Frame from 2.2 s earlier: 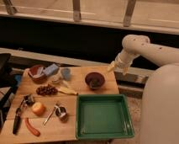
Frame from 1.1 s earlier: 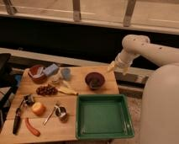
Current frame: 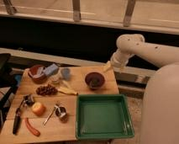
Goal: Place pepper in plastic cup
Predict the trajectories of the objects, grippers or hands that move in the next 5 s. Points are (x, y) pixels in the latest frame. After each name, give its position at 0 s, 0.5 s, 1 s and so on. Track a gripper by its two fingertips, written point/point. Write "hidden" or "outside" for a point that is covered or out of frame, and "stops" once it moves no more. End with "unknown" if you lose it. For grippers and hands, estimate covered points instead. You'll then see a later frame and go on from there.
robot's right gripper: (106, 71)/(121, 71) (92, 75)/(107, 71) (75, 89)/(89, 80) (71, 96)/(84, 85) (67, 96)/(80, 84) (47, 104)/(59, 87) (26, 115)/(36, 95) (23, 119)/(33, 98) (26, 121)/(37, 101) (18, 127)/(29, 107) (15, 130)/(26, 110)

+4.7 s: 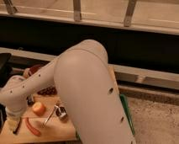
red chili pepper: (32, 128) (32, 128) (32, 128) (32, 128) (32, 128) (31, 127) (30, 128) (33, 119) (39, 104) (45, 91) (51, 86)
robot's right gripper: (14, 130)/(25, 110) (15, 129)/(26, 110) (15, 133)/(26, 113) (17, 136)/(28, 116) (20, 138)/(31, 119) (25, 132)/(30, 123) (27, 129)/(28, 127) (28, 124)/(29, 122) (31, 106)/(32, 105) (43, 90)/(44, 89) (43, 89)/(44, 88)

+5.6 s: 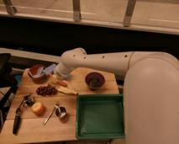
red chili pepper: (58, 80) (66, 73) (67, 73) (71, 70) (71, 67) (67, 66) (66, 67) (65, 66) (64, 64) (63, 63) (64, 64)
robot's right gripper: (56, 79)/(56, 79) (65, 72)/(66, 71) (66, 71)/(67, 70) (71, 68)/(71, 67) (71, 64)/(72, 64) (68, 64)/(68, 63) (65, 65)/(65, 64) (65, 65)/(66, 64) (64, 61)/(65, 61) (63, 60)/(64, 59) (64, 63)/(65, 63)

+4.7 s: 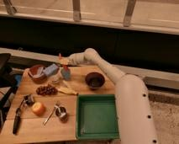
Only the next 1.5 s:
red chili pepper: (63, 62) (65, 66) (65, 67) (65, 69)
robot's right gripper: (63, 61)/(64, 60) (64, 64)/(66, 63) (62, 67)/(69, 63) (61, 69)/(70, 65)

